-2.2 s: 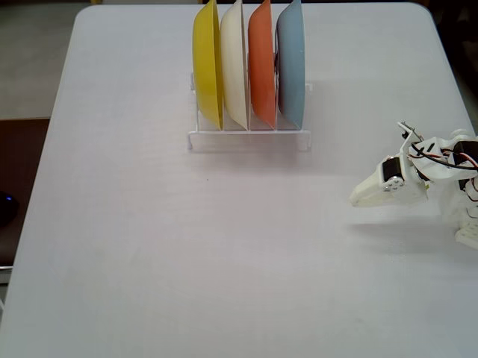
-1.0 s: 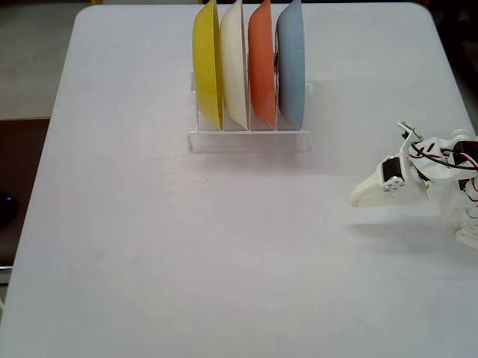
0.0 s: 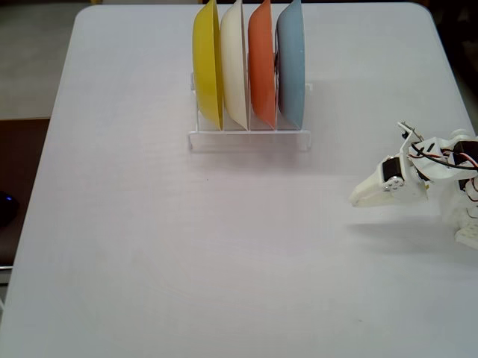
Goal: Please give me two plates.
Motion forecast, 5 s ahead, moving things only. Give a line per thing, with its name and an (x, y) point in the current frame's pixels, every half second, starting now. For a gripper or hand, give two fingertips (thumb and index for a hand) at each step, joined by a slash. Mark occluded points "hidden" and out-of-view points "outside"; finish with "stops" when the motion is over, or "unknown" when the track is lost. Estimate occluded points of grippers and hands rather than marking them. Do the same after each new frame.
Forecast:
blue plate: (291, 64) (291, 64) (291, 64) (291, 64) (292, 64) (292, 63) (297, 56) (312, 37) (316, 41) (312, 51) (276, 72)
gripper: (351, 197)/(351, 197) (347, 179)/(347, 178) (340, 85)/(340, 85) (336, 52)/(322, 41) (317, 35)/(300, 26) (298, 34)/(285, 28) (298, 30)/(298, 30) outside outside outside (324, 4)/(325, 3)

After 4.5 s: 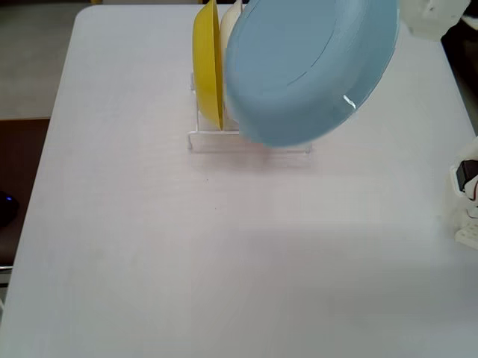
blue plate: (312, 51) (276, 72) (245, 88) (177, 141) (81, 222) hidden hidden hidden hidden hidden hidden
orange plate: hidden hidden hidden hidden (262, 64) (262, 64) (262, 64) (266, 63) (270, 61) (303, 35) (322, 24)
human hand: outside outside (164, 47)/(185, 56) (118, 85)/(139, 91) (54, 148)/(75, 145) outside outside outside outside outside outside
gripper: outside (324, 4)/(325, 3) (308, 7)/(309, 6) (290, 27)/outside (319, 31)/(320, 7) (306, 36)/(301, 28) (289, 52)/(270, 36) (274, 42)/(267, 36) (277, 20)/(276, 19) outside outside

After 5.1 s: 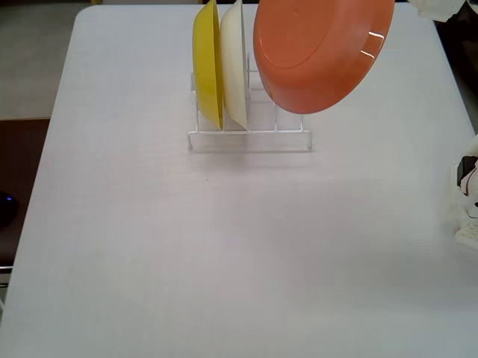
orange plate: (324, 22) (256, 65) (204, 78) (189, 84) (183, 79) (168, 88) hidden hidden hidden hidden hidden
human hand: outside outside (18, 206)/(6, 215) (78, 146)/(93, 157) (106, 116)/(114, 107) (93, 122)/(99, 107) outside outside outside outside outside
gripper: outside outside (279, 4)/(280, 3) (265, 11)/(266, 11) (266, 10)/(267, 10) (244, 34)/outside (281, 37)/(282, 34) (321, 117)/(320, 117) (351, 111)/(351, 111) (347, 130)/(347, 130) (336, 165)/(336, 165)

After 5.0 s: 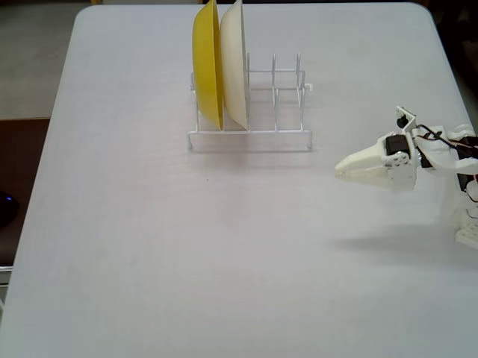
gripper: (336, 165)/(336, 165) (345, 184)/(345, 184) (349, 192)/(349, 192) stops

